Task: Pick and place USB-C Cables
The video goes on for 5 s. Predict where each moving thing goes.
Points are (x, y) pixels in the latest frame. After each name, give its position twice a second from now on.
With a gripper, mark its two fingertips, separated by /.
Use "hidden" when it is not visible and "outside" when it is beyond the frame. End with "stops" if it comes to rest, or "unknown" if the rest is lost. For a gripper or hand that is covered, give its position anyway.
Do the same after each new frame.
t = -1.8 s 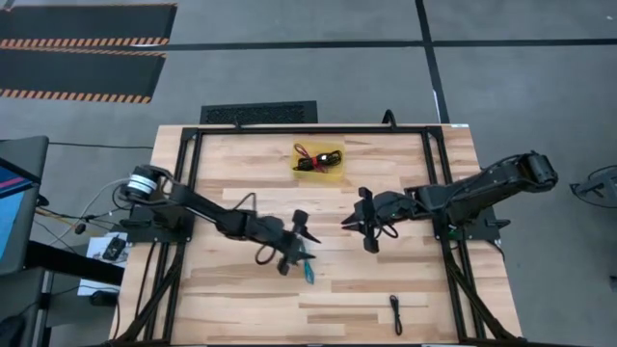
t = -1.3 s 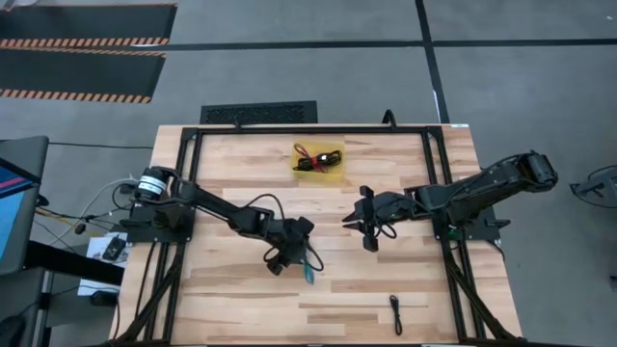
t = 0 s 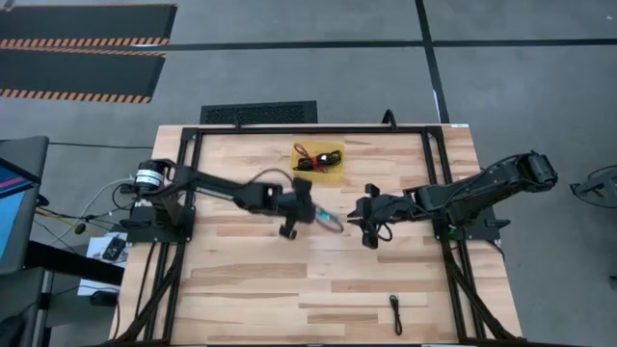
teal coiled cable: (317, 211) (318, 157) (313, 169) stops
robot's left gripper: (310, 210)/(310, 210) (311, 155)/(311, 156) (310, 153)/(310, 163) (330, 186)/(329, 196) (337, 216)/(335, 227) (354, 242)/(351, 253) (377, 274)/(370, 284) (392, 297)/(385, 306) (399, 296)/(393, 306) (398, 294)/(393, 304) (397, 302)/(394, 307)
robot's right gripper: (347, 222)/(347, 216) (349, 220)/(350, 214) (349, 221)/(350, 215) (347, 218)/(348, 212) (343, 205)/(345, 199) (366, 228)/(368, 225) (393, 257)/(393, 256) (414, 285)/(415, 284) (413, 299)/(414, 298) stops

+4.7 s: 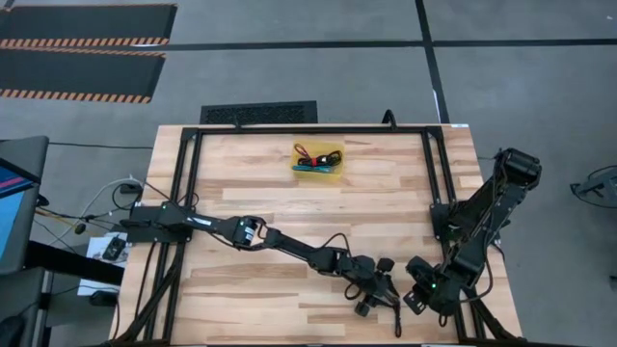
black coiled cable: (397, 317) (406, 317) (405, 282) (390, 269) (356, 213) (327, 166) (318, 156) stops
robot's left gripper: (399, 298)/(394, 308) (395, 304)/(395, 304) (395, 275)/(395, 275) (380, 259)/(380, 259) (344, 210)/(344, 210) (315, 158)/(315, 159) (307, 151)/(307, 153) (307, 153)/(309, 157) (298, 173)/(298, 174) (274, 195)/(274, 195) (257, 194)/(257, 194)
robot's right gripper: (415, 300)/(416, 299) (415, 299)/(416, 299) (416, 286)/(417, 285) (417, 271)/(418, 270) (413, 266)/(414, 266) (401, 255)/(402, 255) (396, 248)/(397, 247) (381, 232)/(382, 231) (366, 219)/(367, 218) (332, 218)/(332, 217) (339, 210)/(339, 209)

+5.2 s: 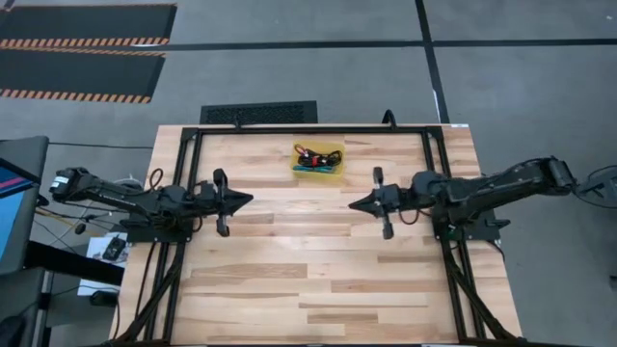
robot's left gripper: (254, 196)/(254, 196) (252, 197)/(252, 197) (250, 194)/(250, 194) (240, 189)/(240, 189) (240, 191)/(240, 191) (241, 197)/(241, 197) (242, 199)/(242, 199) (243, 211)/(243, 211) stops
robot's right gripper: (349, 206)/(348, 205) (373, 199)/(373, 198) (376, 196)/(376, 195) (384, 193)/(384, 192) (389, 199)/(388, 198) (389, 200)/(389, 200) stops

